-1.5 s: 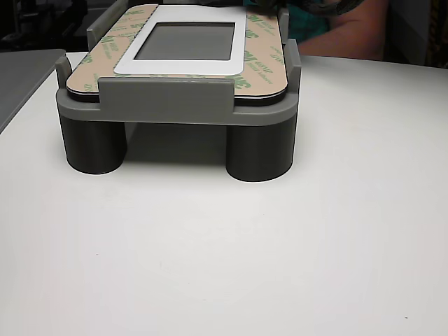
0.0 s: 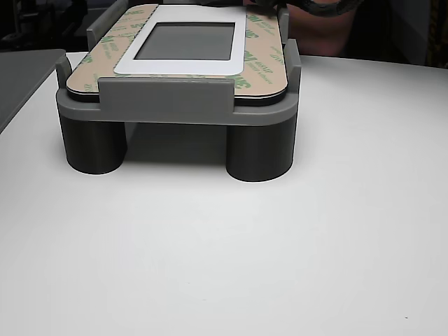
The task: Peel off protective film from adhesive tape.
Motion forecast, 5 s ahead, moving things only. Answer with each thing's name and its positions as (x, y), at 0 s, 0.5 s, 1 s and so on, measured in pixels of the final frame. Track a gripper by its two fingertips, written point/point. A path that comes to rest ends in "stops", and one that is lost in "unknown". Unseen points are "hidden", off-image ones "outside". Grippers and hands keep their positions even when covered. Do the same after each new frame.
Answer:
left gripper: outside outside outside outside (166, 5)/(155, 5) (177, 10)/(157, 10) (178, 11)/(157, 11) (178, 12)/(158, 12) stops

